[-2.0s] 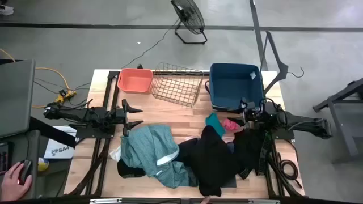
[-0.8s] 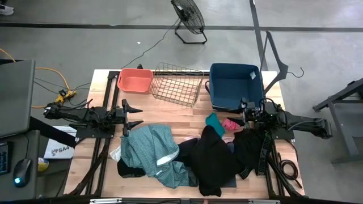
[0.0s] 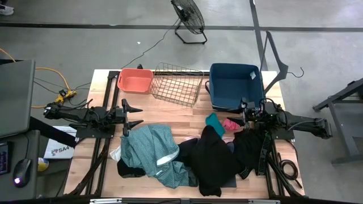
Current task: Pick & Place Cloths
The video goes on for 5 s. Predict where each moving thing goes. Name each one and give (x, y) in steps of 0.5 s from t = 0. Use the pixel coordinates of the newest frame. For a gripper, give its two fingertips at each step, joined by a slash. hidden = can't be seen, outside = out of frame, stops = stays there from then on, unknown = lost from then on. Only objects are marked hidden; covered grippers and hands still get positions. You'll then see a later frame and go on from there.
robot's right gripper: (227, 117)/(227, 111) (230, 114)/(229, 109) (228, 115)/(227, 111) (214, 137)/(214, 131) (211, 156)/(209, 149) (206, 160)/(206, 153) (196, 173)/(199, 166) (198, 167)/(202, 163) (197, 167)/(202, 162) (196, 167)/(205, 159) (194, 167)/(206, 158)

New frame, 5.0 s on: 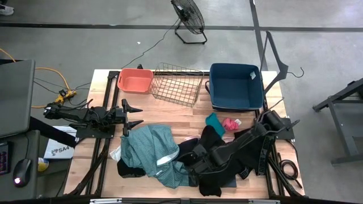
black garment: (212, 160) (214, 159) (210, 142) (206, 125) (228, 86) (234, 77) (234, 84) (230, 87) (228, 88) stops
robot's right gripper: (194, 167)/(206, 158) (205, 163)/(209, 159) (205, 154)/(206, 153) (215, 121)/(216, 120) (236, 79)/(237, 78) (244, 66)/(245, 66) (241, 72)/(242, 72) (231, 80)/(232, 80) (229, 88)/(230, 88) (230, 85)/(234, 83) (231, 83)/(240, 80)

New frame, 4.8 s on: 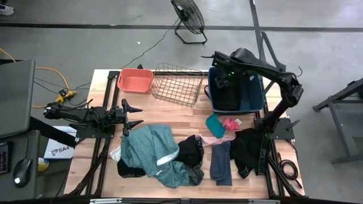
bright pink socks: (230, 124) (230, 124) hidden (230, 124) (230, 124) (230, 124) (229, 124) (224, 126) (207, 118) (189, 110) (175, 106)
robot's left gripper: (143, 111)/(143, 121) (143, 111)/(143, 121) (143, 111)/(143, 121) (143, 111)/(143, 121) (143, 111)/(143, 121) (143, 111)/(143, 121) (143, 111)/(143, 121) (143, 112)/(143, 122) (141, 112)/(140, 122) (146, 104)/(147, 120) (160, 100)/(163, 116)
robot's right gripper: (230, 83)/(239, 80) (222, 91)/(231, 86) (215, 109)/(222, 101) (216, 120)/(224, 113) (224, 125)/(234, 124) (229, 126)/(237, 125) (231, 127)/(234, 126) (227, 130)/(228, 130) (211, 123)/(211, 123) (191, 112)/(191, 112) (178, 111)/(178, 111)

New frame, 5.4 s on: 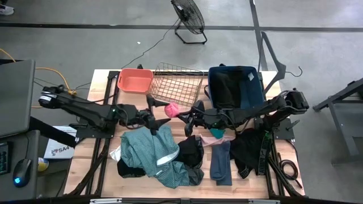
bright pink socks: (172, 110) (171, 108) (169, 105) (158, 92) (144, 80) (136, 79) (136, 81) stops
robot's left gripper: (170, 105)/(171, 119) (173, 109)/(173, 116) (172, 111)/(172, 111) (156, 87)/(157, 88) (142, 77)/(143, 78) (134, 78)/(134, 78) (134, 79)/(137, 80) (132, 76)/(137, 78) (140, 79)/(144, 83) (147, 87)/(150, 93) (147, 88)/(150, 94)
robot's right gripper: (176, 115)/(177, 115) (177, 115)/(177, 115) (179, 116)/(180, 114) (183, 117)/(189, 110) (184, 117)/(190, 110) (184, 117)/(190, 110) (184, 117)/(190, 110) (184, 118)/(190, 111) (197, 126)/(203, 120) (205, 129)/(213, 126) (209, 132)/(217, 130)

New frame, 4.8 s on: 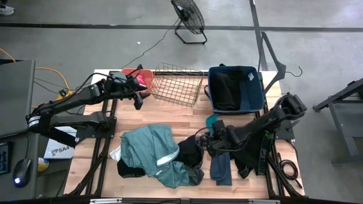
teal socks: (215, 126) (215, 126) (214, 126) (205, 127) (189, 122) (176, 119) (174, 123) (175, 122) (175, 122) (175, 121) (170, 110)
robot's left gripper: (147, 88)/(150, 94) (147, 88)/(150, 94) (147, 88)/(150, 94) (149, 91)/(151, 96) (155, 97)/(154, 105) (163, 111)/(160, 118) (171, 121)/(168, 128) (174, 121)/(171, 129) (176, 120)/(173, 127) (175, 123)/(175, 124) (172, 113)/(172, 113)
robot's right gripper: (206, 133)/(213, 130) (212, 131)/(220, 130) (215, 132)/(217, 132) (206, 132)/(206, 132) (189, 126)/(189, 126) (177, 124)/(177, 124) (175, 126)/(175, 126) (175, 126)/(175, 126) (174, 125)/(174, 125) (175, 124)/(175, 124) (181, 124)/(185, 117)

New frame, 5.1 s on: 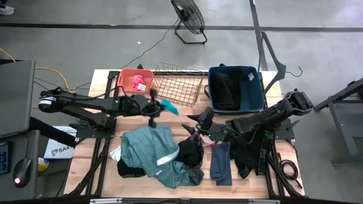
teal socks: (169, 107) (142, 79) (137, 76) (133, 76) (128, 86) (128, 86) hidden hidden hidden hidden (128, 86)
dark blue socks: (221, 163) (221, 163) (221, 163) (221, 163) (221, 163) (221, 163) (221, 163) (220, 164) (218, 165) (207, 138) (181, 108)
robot's left gripper: (169, 105)/(169, 105) (142, 79)/(142, 80) (133, 76)/(133, 76) (131, 77)/(132, 78) (129, 73)/(135, 76) (143, 80)/(146, 83) (151, 86)/(153, 89) (151, 85)/(153, 89) (151, 85)/(153, 88) (155, 76)/(156, 81) (159, 90)/(158, 95)
robot's right gripper: (182, 124)/(187, 117) (184, 125)/(189, 117) (184, 124)/(190, 116) (184, 123)/(190, 116) (185, 127)/(190, 120) (203, 147)/(208, 141) (217, 165)/(219, 156) (218, 168)/(220, 159) (217, 163)/(217, 162) (208, 140)/(208, 140) (181, 106)/(181, 106)

